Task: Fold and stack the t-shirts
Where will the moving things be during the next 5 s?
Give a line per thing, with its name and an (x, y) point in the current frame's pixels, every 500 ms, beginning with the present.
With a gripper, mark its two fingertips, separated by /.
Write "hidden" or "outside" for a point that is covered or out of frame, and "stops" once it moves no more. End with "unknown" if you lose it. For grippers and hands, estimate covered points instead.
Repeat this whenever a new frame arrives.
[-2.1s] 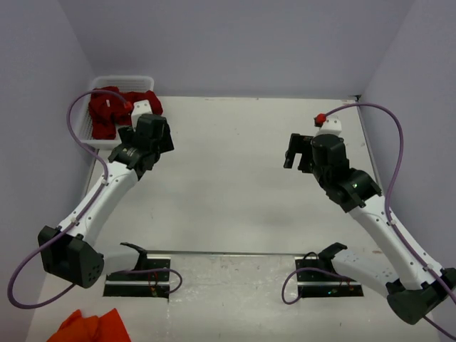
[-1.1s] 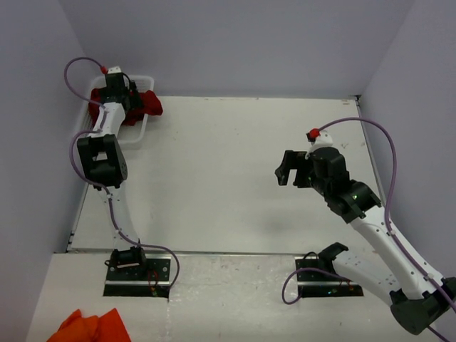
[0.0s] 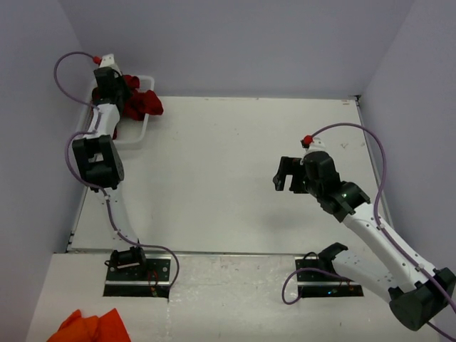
dark red t-shirt: (123, 104) (144, 71) (180, 128) (201, 181) (200, 182) (199, 182) (197, 181) (197, 179) (199, 178) (198, 178) (203, 169)
robot's left gripper: (128, 89)/(128, 89) outside (152, 44)/(152, 44) (201, 120)/(201, 120) (203, 117)/(203, 117) (197, 114)/(197, 114) (193, 114)/(193, 114) stops
robot's right gripper: (275, 178)/(299, 179) (284, 172)/(309, 177) (293, 160)/(319, 167) (257, 171)/(280, 169) (212, 209)/(231, 199) (192, 218)/(208, 207) (197, 220)/(202, 217) (206, 215)/(211, 212) (206, 213)/(212, 209) (205, 215)/(208, 213) (214, 211)/(214, 211)

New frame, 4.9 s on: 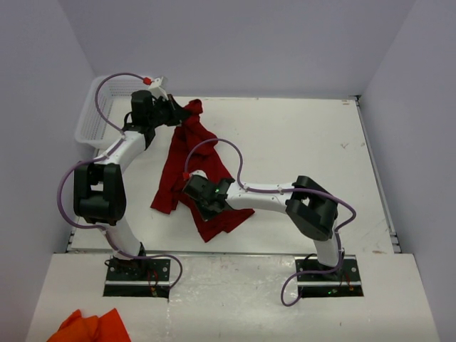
dark red t-shirt: (198, 179) (213, 144) (220, 134) (218, 148) (210, 175) (210, 175) (210, 175) (213, 174) (218, 168) (225, 165) (227, 164)
robot's left gripper: (190, 113)/(190, 113) (180, 101)/(180, 101) (151, 80)/(151, 80) (149, 94)/(149, 94) (158, 123)/(179, 118) (155, 117)/(179, 115) (163, 152)/(186, 150) (165, 155)/(187, 154) (164, 168)/(186, 165) (167, 183)/(191, 180) (165, 217)/(187, 211)
robot's right gripper: (207, 216)/(207, 216) (261, 165)/(261, 165) (332, 129)/(332, 129) (334, 143)/(334, 143) (292, 143)/(311, 142) (276, 161)/(288, 161) (267, 166)/(276, 165) (275, 156)/(275, 156) (280, 141)/(280, 141) (290, 134)/(290, 134) (295, 133)/(295, 133)

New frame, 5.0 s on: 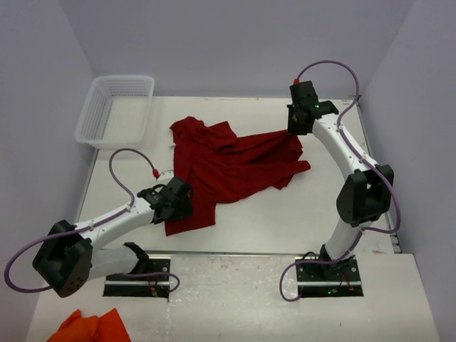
dark red t-shirt: (227, 164) (236, 163) (251, 161) (259, 160) (260, 160) (259, 160) (250, 163) (242, 165) (244, 175) (243, 178) (242, 181)
robot's left gripper: (165, 217)/(187, 211) (169, 220)/(186, 215) (177, 219)/(189, 215) (197, 212)/(210, 210) (210, 211)/(213, 210) (213, 200)/(213, 200) (181, 185)/(181, 185) (153, 183)/(153, 183) (142, 163)/(142, 163) (135, 134)/(135, 134) (70, 131)/(70, 131)
robot's right gripper: (295, 133)/(295, 133) (307, 128)/(307, 128) (325, 122)/(325, 122) (327, 122)/(327, 122) (326, 123)/(326, 123) (324, 124)/(324, 124) (316, 128)/(316, 128) (315, 130)/(315, 130) (315, 122)/(315, 122) (316, 102)/(316, 102) (407, 113)/(407, 113)

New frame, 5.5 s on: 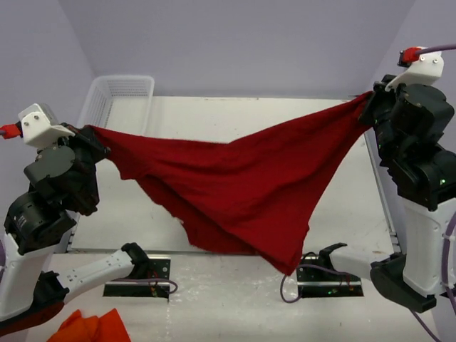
dark red t-shirt: (241, 184) (239, 140) (262, 182) (265, 183) (252, 178) (252, 178) (252, 178) (250, 179) (239, 175) (228, 169) (213, 167)
robot's left gripper: (86, 126)/(86, 126) (61, 131)/(61, 131) (124, 119)/(124, 119) (158, 161)/(158, 161) (157, 149)/(157, 149) (212, 154)/(215, 155) (255, 200)/(255, 200) (256, 204)/(256, 204) (210, 192)/(210, 192) (192, 171)/(192, 171) (172, 172)/(172, 172)
robot's right gripper: (375, 93)/(375, 93) (414, 102)/(414, 102) (380, 88)/(380, 88) (317, 120)/(317, 120) (313, 106)/(313, 106) (317, 107)/(317, 107) (317, 111)/(317, 111) (318, 119)/(318, 119) (326, 130)/(326, 130) (313, 158)/(313, 158) (296, 177)/(296, 177)

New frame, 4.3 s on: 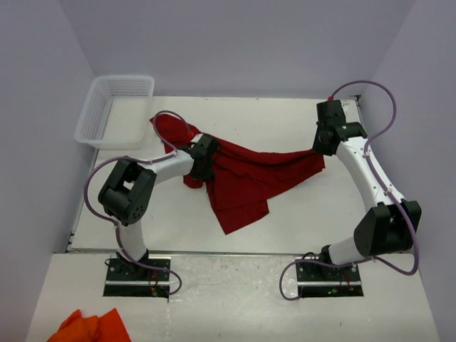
dark red t-shirt: (233, 170) (217, 167) stops
robot's left gripper: (205, 177)/(205, 177) (174, 172)/(174, 172) (181, 168)/(181, 168) (191, 174)/(191, 174) (189, 180)/(189, 180) (189, 188)/(189, 188) (195, 186)/(195, 186) (196, 184)/(196, 184) (194, 191)/(194, 191) (189, 212)/(196, 212) (182, 223)/(195, 222)
robot's right gripper: (322, 152)/(322, 152) (302, 172)/(302, 172) (284, 180)/(300, 181) (294, 179)/(309, 181) (297, 177)/(310, 179) (309, 182)/(320, 183) (307, 189)/(315, 191) (307, 191)/(315, 193) (312, 190)/(312, 190) (303, 182)/(303, 182) (297, 176)/(297, 176)

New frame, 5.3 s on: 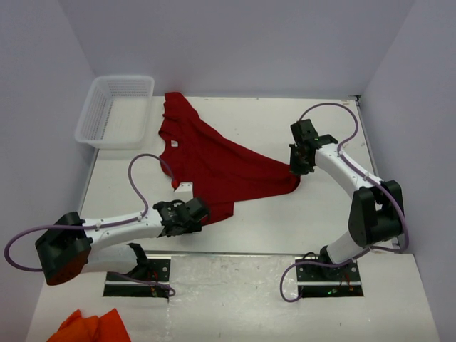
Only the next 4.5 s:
dark red t-shirt: (213, 167) (213, 167) (217, 166) (223, 155) (208, 142) (212, 128) (232, 146) (246, 177) (240, 185) (240, 187)
robot's left gripper: (180, 224)/(195, 223) (189, 220)/(196, 220) (193, 216)/(193, 216) (162, 125)/(162, 125) (91, 80)/(91, 80) (107, 63)/(107, 63) (127, 78)/(127, 78) (186, 121)/(186, 121) (170, 121)/(170, 121) (169, 126)/(169, 126)
robot's right gripper: (295, 174)/(295, 174) (295, 174)/(295, 174) (298, 169)/(298, 169) (330, 85)/(330, 85) (357, 89)/(357, 89) (351, 88)/(351, 88) (379, 94)/(379, 94) (306, 141)/(306, 141) (275, 130)/(290, 130) (273, 143)/(288, 143)

